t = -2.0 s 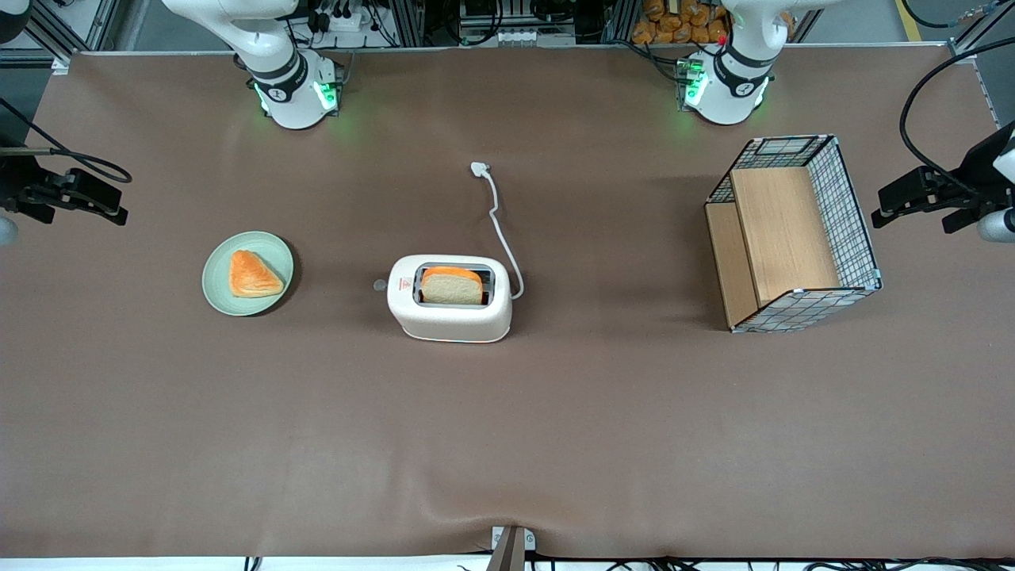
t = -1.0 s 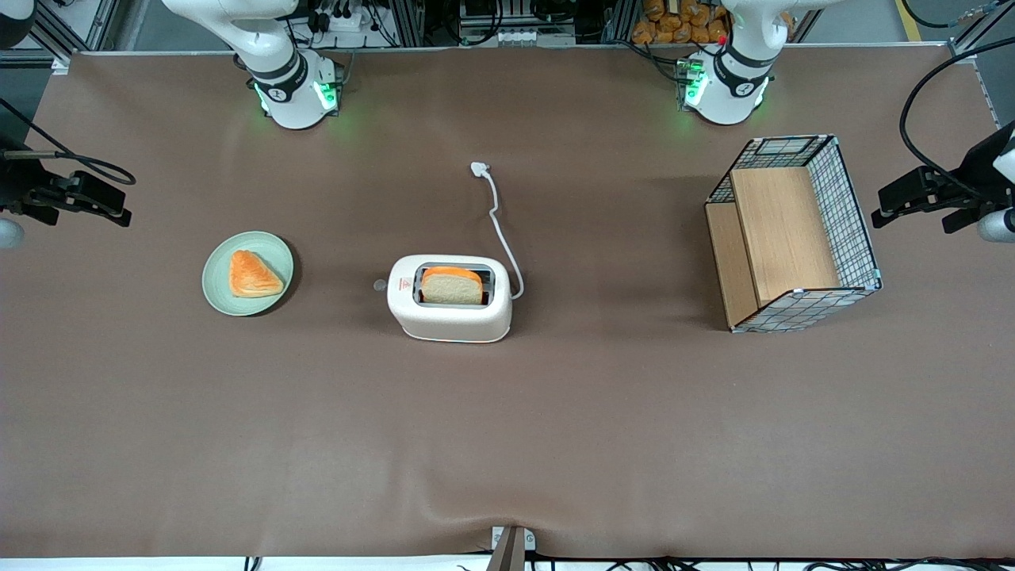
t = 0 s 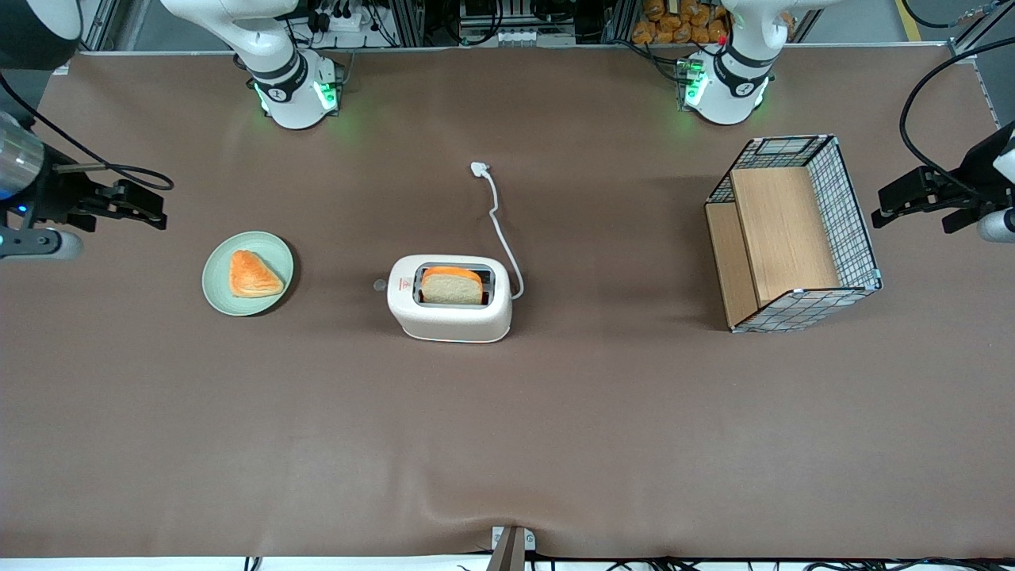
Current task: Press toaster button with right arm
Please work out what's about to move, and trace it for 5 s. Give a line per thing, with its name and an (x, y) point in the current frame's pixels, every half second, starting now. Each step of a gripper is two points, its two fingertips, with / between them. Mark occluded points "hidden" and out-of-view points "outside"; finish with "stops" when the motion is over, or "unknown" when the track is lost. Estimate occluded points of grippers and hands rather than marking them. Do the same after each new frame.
gripper: (98, 227)/(163, 224) (134, 234)/(195, 230) (195, 246)/(236, 243) (261, 264)/(275, 263) (300, 274)/(300, 274) (354, 276)/(354, 276) (363, 281)/(364, 281) (377, 279)/(377, 279) (381, 281)/(381, 281) (382, 284)/(383, 284) (382, 290)/(383, 290)

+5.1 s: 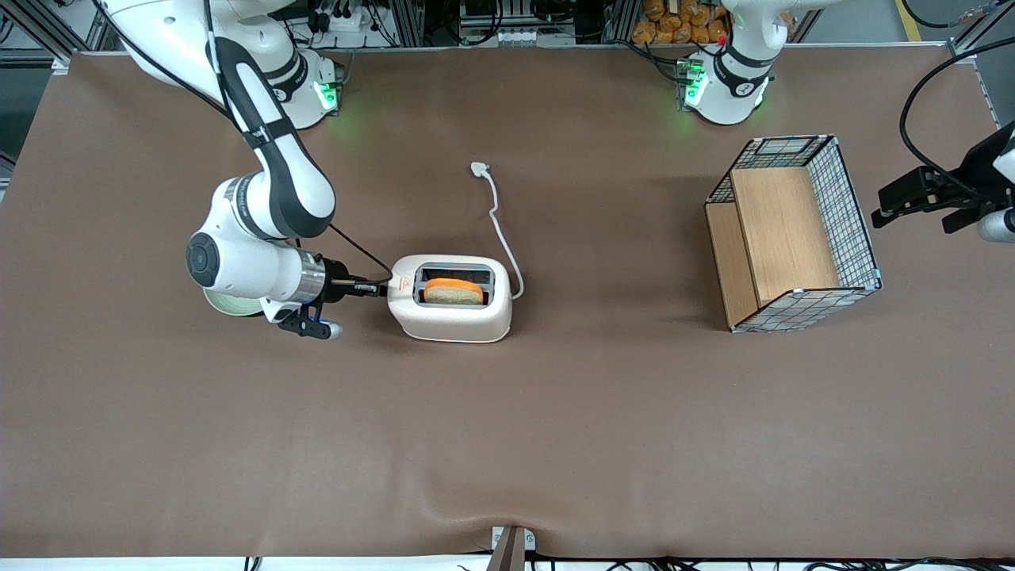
gripper: (383, 290)/(383, 290) (383, 291)/(383, 291) (384, 294)/(384, 294) (385, 296)/(385, 296) (385, 296)/(386, 296) (386, 296)/(386, 297) (386, 296)/(386, 296) (386, 296)/(386, 296) (386, 296)/(386, 296) (385, 295)/(386, 295) (363, 297)/(364, 297)

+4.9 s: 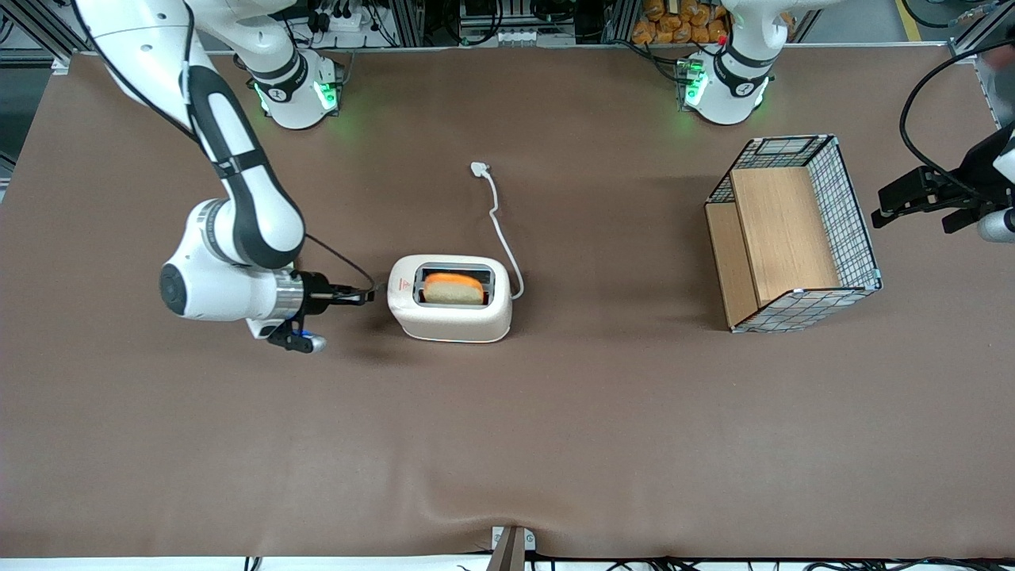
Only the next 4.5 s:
gripper: (372, 295)/(372, 295) (315, 307)/(329, 308) (259, 311)/(299, 311) (185, 294)/(235, 291) (125, 247)/(183, 244) (92, 199)/(152, 196) (82, 189)/(147, 188) (76, 191)/(142, 190) (75, 198)/(141, 198) (74, 200)/(140, 199)

